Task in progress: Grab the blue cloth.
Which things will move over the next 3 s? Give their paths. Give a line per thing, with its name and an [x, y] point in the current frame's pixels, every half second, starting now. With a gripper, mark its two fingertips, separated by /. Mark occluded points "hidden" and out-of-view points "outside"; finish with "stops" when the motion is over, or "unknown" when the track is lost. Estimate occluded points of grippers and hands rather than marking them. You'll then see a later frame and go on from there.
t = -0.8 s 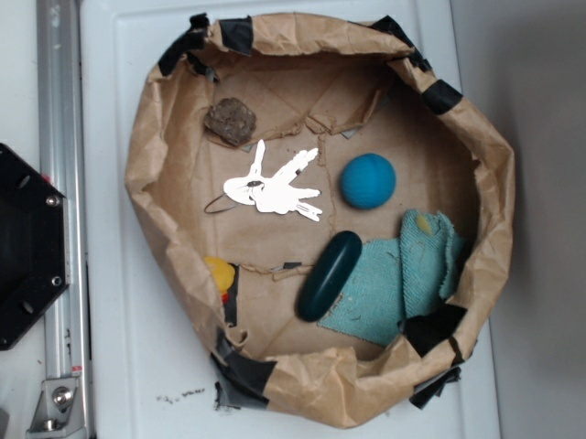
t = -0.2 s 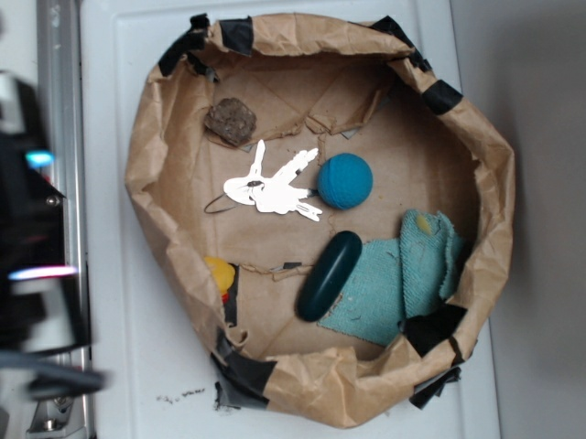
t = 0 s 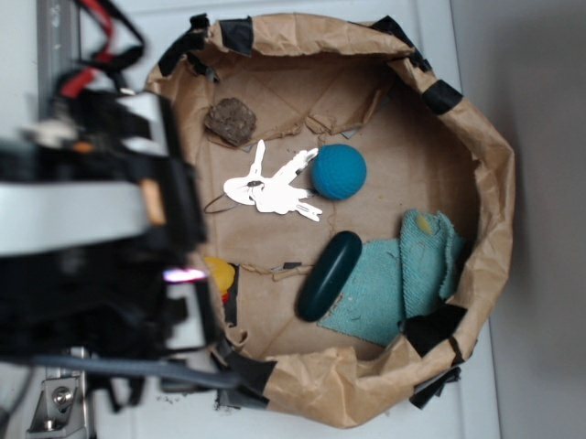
light blue cloth: [399, 282] [399, 282] [399, 282] [405, 282] [408, 283] [401, 263] [381, 210]
black robot gripper: [151, 128]/[188, 316] [330, 162]/[333, 319] [391, 184]/[382, 319] [422, 211]/[395, 323] [424, 246]/[405, 306] [389, 232]/[381, 262] [339, 177]/[335, 199]

